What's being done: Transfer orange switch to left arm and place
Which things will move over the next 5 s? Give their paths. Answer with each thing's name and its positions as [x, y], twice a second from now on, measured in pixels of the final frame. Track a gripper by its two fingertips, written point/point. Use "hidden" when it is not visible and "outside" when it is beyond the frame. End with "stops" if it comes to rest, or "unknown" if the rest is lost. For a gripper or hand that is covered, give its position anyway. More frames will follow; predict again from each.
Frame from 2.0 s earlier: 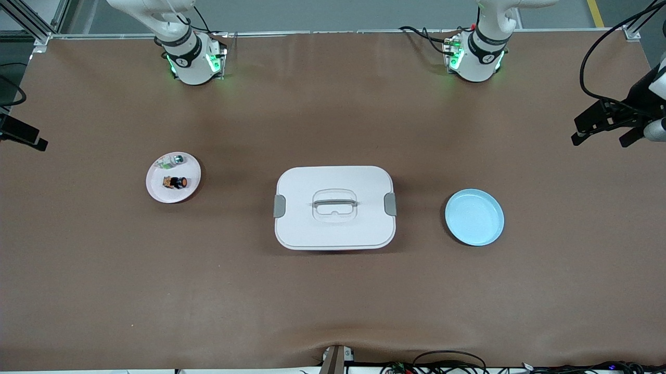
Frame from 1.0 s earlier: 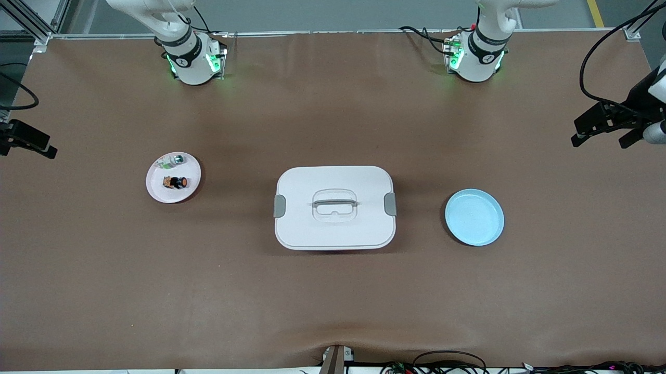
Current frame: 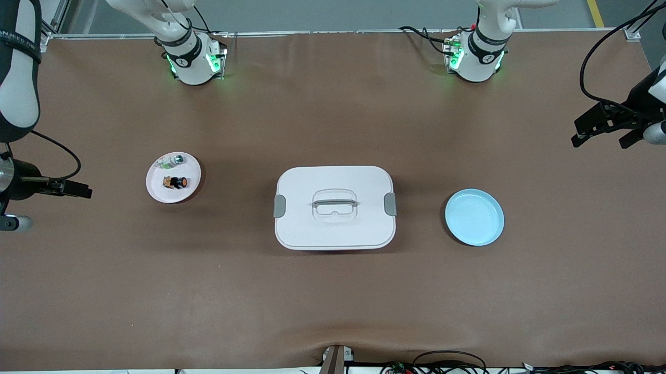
robot's right gripper: [51, 190]/[89, 194] [80, 189]/[112, 193] [102, 190]/[132, 193] [121, 189]/[148, 191] [140, 189]/[167, 190] [145, 187]/[171, 188] [149, 186]/[174, 187] [153, 184]/[178, 185] [157, 183]/[182, 184] stops

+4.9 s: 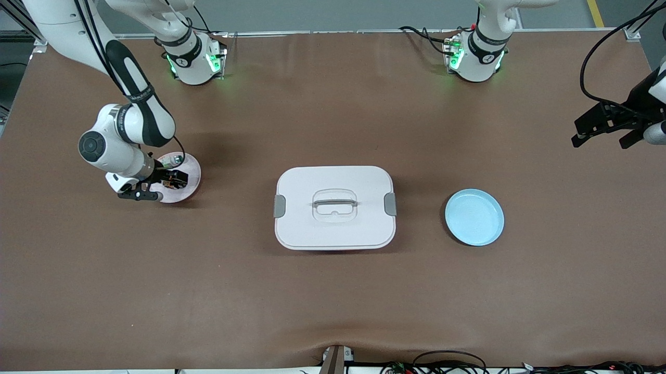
orange and black switch: [175, 183] [176, 182] [177, 182] [179, 181] [183, 179] [189, 177] [238, 163] [287, 149] [327, 149] [340, 152] [343, 157]
robot's left gripper: [575, 144]/[619, 145] [576, 144]/[620, 145] [576, 144]/[620, 145] [576, 144]/[620, 145] [575, 142]/[619, 144] [540, 127]/[571, 139] [461, 125]/[484, 143] [394, 130]/[416, 147] [350, 152]/[373, 165] [336, 161]/[359, 174] [336, 164]/[358, 177]
robot's right gripper: [160, 180]/[184, 181] [165, 180]/[189, 181] [168, 181]/[188, 182] [170, 180]/[188, 181] [161, 175]/[179, 180] [186, 169]/[200, 182] [245, 152]/[257, 173] [291, 140]/[299, 166] [336, 148]/[340, 176] [349, 153]/[350, 181] [351, 156]/[350, 185]

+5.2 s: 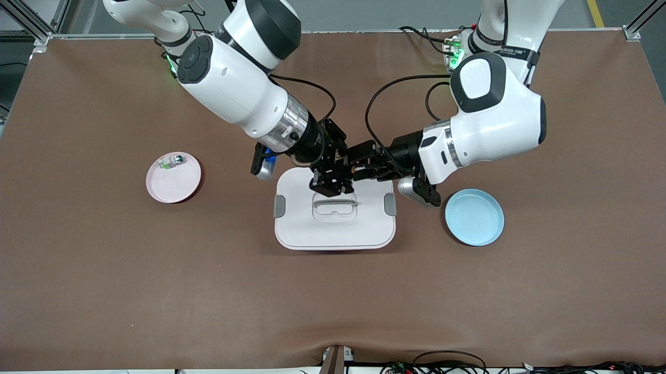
orange and black switch: [344, 160] [346, 165] [347, 167] [364, 168] [425, 144] [495, 121] [534, 129] [537, 154] [525, 179] [512, 203] [489, 214]
robot's left gripper: [336, 166]/[353, 176] [338, 170]/[347, 175] [338, 170]/[347, 175] [347, 161]/[356, 167] [419, 125]/[429, 133] [492, 100]/[505, 106] [528, 118]/[541, 118] [525, 154]/[534, 146] [514, 181]/[520, 171] [508, 208]/[509, 197] [485, 219]/[485, 208]
robot's right gripper: [353, 162]/[351, 190] [355, 166]/[353, 195] [356, 160]/[352, 197] [326, 153]/[331, 190] [238, 144]/[258, 174] [129, 159]/[160, 177] [60, 173]/[97, 180] [47, 182]/[87, 187] [43, 185]/[83, 189] [29, 181]/[71, 186] [13, 165]/[57, 170]

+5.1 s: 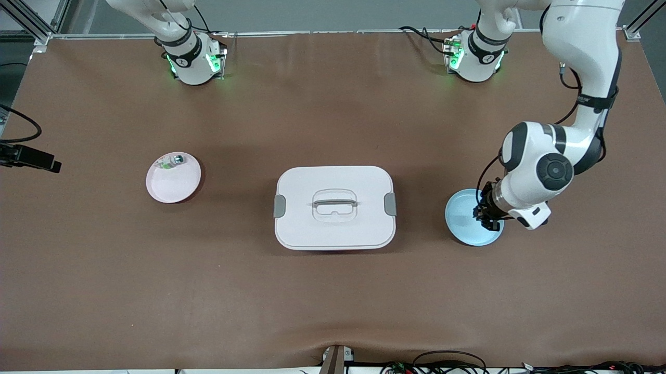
robot's left gripper: [480, 219]/[480, 209] [477, 223]/[476, 213] [478, 226]/[477, 216] [477, 226]/[476, 217] [477, 230]/[476, 215] [487, 232]/[488, 204] [499, 213]/[513, 187] [523, 186]/[555, 169] [566, 184]/[611, 185] [588, 185]/[635, 188] [587, 171]/[634, 171]
robot's right gripper: [14, 162]/[58, 168] [17, 163]/[60, 168] [18, 159]/[61, 164] [21, 152]/[64, 157] [28, 146]/[69, 151] [29, 147]/[70, 151] [27, 149]/[68, 153] [24, 149]/[66, 153] stops

